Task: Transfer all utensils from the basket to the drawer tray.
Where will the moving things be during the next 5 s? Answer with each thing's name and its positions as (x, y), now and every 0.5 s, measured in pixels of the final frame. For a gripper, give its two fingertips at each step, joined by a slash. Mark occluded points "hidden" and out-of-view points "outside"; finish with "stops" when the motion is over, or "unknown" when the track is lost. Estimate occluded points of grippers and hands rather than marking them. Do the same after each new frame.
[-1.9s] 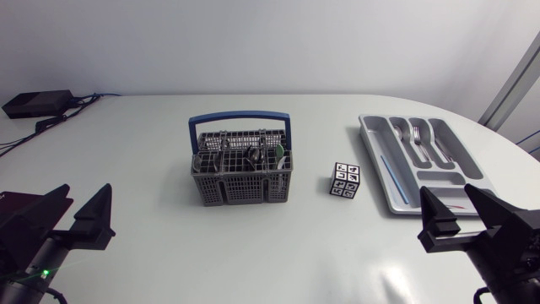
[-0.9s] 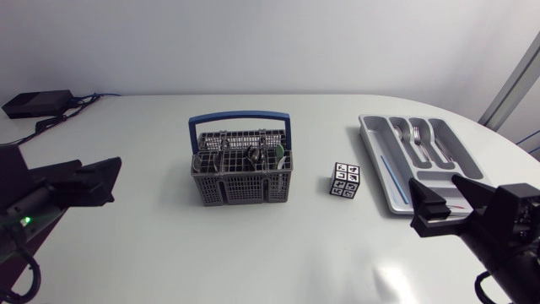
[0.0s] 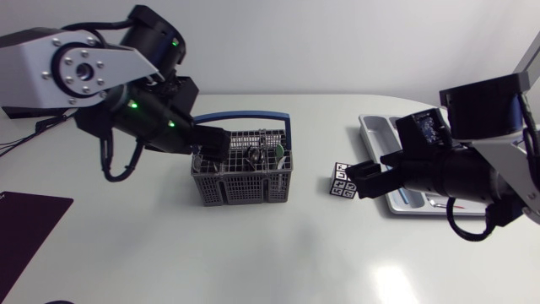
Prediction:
small metal spoon: (219, 172) (219, 172) (219, 172) (219, 172) (215, 162) (217, 140) (248, 160) (289, 217) (298, 230) (299, 231) (301, 236)
robot's left gripper: (190, 150)/(228, 157) (212, 162)/(239, 164) (216, 162)/(229, 162) (221, 162)/(223, 162) (218, 150)/(218, 150) (214, 115)/(215, 114) (245, 143)/(246, 143) (286, 208)/(286, 209) (295, 225)/(295, 225) (296, 227)/(296, 227) (293, 223)/(298, 234)
robot's right gripper: (344, 174)/(382, 162) (336, 171)/(372, 160) (334, 172)/(369, 160) (331, 172)/(367, 159) (330, 173)/(365, 159) (327, 174)/(363, 157) (319, 182)/(349, 154) (309, 239)/(320, 190) (299, 263)/(300, 229) (298, 252)/(298, 242) (298, 248)/(298, 248)

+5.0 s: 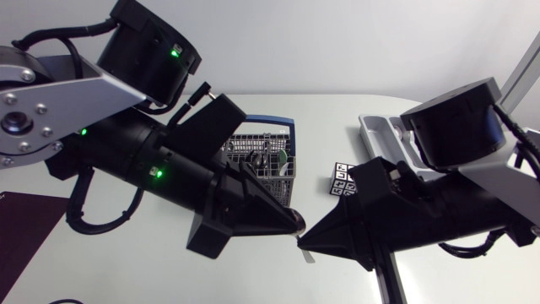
small metal spoon: (301, 236) (352, 211) (403, 186) (446, 185) (452, 197) (451, 202) stops
white plastic spoon: (282, 179) (282, 179) (282, 179) hidden hidden hidden hidden hidden hidden (280, 171) (281, 157)
robot's left gripper: (293, 223)/(298, 234) (263, 138)/(286, 158) (250, 144)/(278, 168) (261, 152)/(288, 178) (265, 155)/(291, 181) (271, 155)/(294, 178) (273, 156)/(290, 172) (285, 163)/(291, 169) (287, 161)/(287, 162) (285, 145)/(286, 145) (277, 123)/(277, 123)
robot's right gripper: (298, 248)/(298, 248) (315, 239)/(315, 239) (391, 188)/(391, 188) (448, 195)/(448, 195) (463, 195)/(465, 189) (455, 203)/(471, 175) (427, 208)/(444, 176) (417, 210)/(435, 176) (416, 214)/(433, 179) (408, 213)/(425, 177) (382, 205)/(404, 168)

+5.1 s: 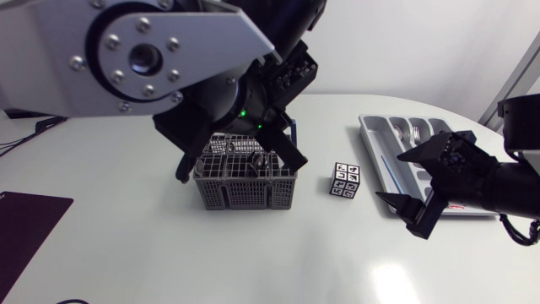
white plastic spoon: (281, 154) (307, 174) (316, 182) (327, 185) (338, 188) (360, 191) (399, 193) (438, 194) (453, 204) stops
robot's left gripper: (274, 117)/(274, 118) (296, 142)/(297, 142) (305, 153)/(305, 153) (304, 154)/(304, 154) (296, 130)/(319, 140) (277, 115)/(301, 127) (271, 126)/(292, 142) (275, 127)/(294, 145) (279, 134)/(296, 155) (278, 130)/(284, 160) (283, 141)/(278, 169)
robot's right gripper: (374, 197)/(397, 160) (325, 193)/(347, 158) (305, 187)/(320, 165) (307, 182)/(309, 179) (313, 194)/(313, 194) (377, 195)/(378, 195) (443, 188)/(443, 188) (455, 195)/(455, 195) (449, 204)/(450, 192) (428, 207)/(432, 181) (383, 218)/(392, 186)

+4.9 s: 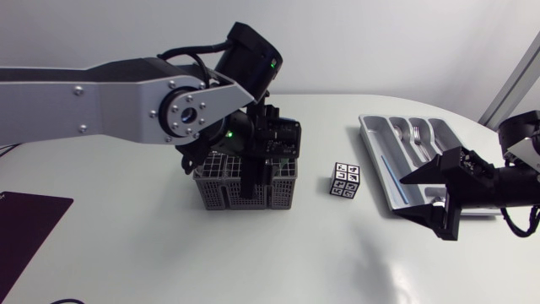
green plastic spoon: (283, 169) hidden hidden (284, 164) (285, 158) (285, 149) (304, 160) (322, 164) (321, 152) (322, 153) (321, 161)
robot's left gripper: (281, 137)/(277, 167) (294, 137)/(286, 161) (287, 149)/(283, 158) (285, 150)/(284, 151) (288, 128)/(288, 129) (285, 128)/(285, 128) (295, 136)/(296, 137) (308, 140)/(309, 140) (310, 137)/(310, 137) (310, 138)/(310, 138) (302, 115)/(320, 121)
robot's right gripper: (390, 215)/(399, 184) (361, 227)/(372, 190) (360, 230)/(372, 194) (361, 233)/(374, 195) (363, 237)/(376, 196) (359, 240)/(374, 197) (335, 222)/(357, 179) (309, 190)/(334, 156) (310, 162)/(323, 146) (317, 154)/(320, 150) (314, 162)/(315, 160)

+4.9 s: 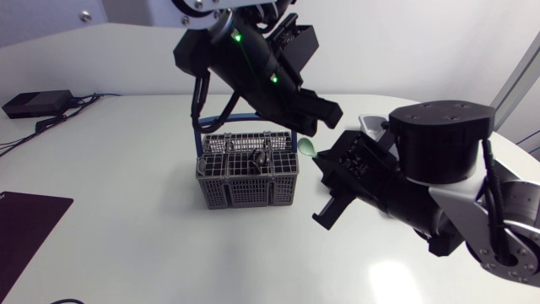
green plastic spoon: (317, 158) (337, 175) (408, 182) (449, 187) (451, 196) (448, 201) (448, 201) (448, 201) hidden hidden hidden
small metal spoon: (256, 168) (256, 168) (256, 168) (256, 168) (256, 168) hidden hidden hidden hidden hidden (255, 147)
robot's left gripper: (305, 128)/(316, 133) (272, 67)/(297, 71) (245, 88)/(266, 103) (237, 110)/(252, 131) (241, 140)/(245, 169) (250, 146)/(245, 177) (260, 155)/(254, 175) (259, 156)/(256, 167) (257, 159)/(256, 161) (253, 150)/(252, 153) (249, 130)/(248, 132)
robot's right gripper: (315, 160)/(316, 158) (334, 178)/(335, 176) (402, 190)/(402, 188) (444, 186)/(445, 185) (453, 197)/(453, 194) (449, 203)/(450, 181) (413, 208)/(415, 182) (398, 217)/(400, 190) (391, 222)/(393, 194) (376, 225)/(379, 191) (369, 227)/(372, 191)

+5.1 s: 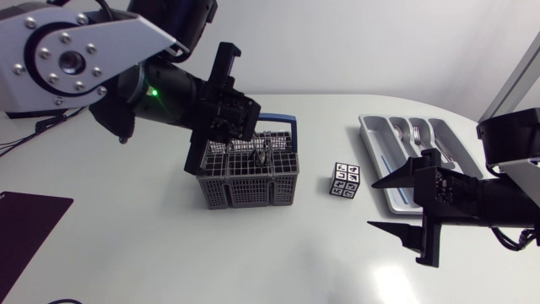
small metal spoon: (255, 147) (286, 152) (313, 155) (314, 154) (311, 158) (317, 163) (326, 168) (390, 186) (445, 190) (455, 200) (453, 203)
robot's left gripper: (249, 122)/(248, 125) (266, 103)/(266, 104) (291, 134)/(291, 134) (296, 137)/(296, 137) (290, 141)/(290, 141) (287, 138)/(291, 140) (243, 75)/(266, 80) (201, 81)/(226, 89) (189, 107)/(213, 119) (187, 128)/(210, 143) (183, 136)/(205, 153)
robot's right gripper: (367, 226)/(372, 188) (345, 215)/(360, 173) (316, 193)/(342, 154) (306, 170)/(320, 150) (307, 155)/(310, 150) (307, 155)/(307, 155) (323, 170)/(323, 169) (384, 188)/(384, 188) (440, 192)/(440, 192) (449, 202)/(449, 200) (449, 193)/(453, 176)

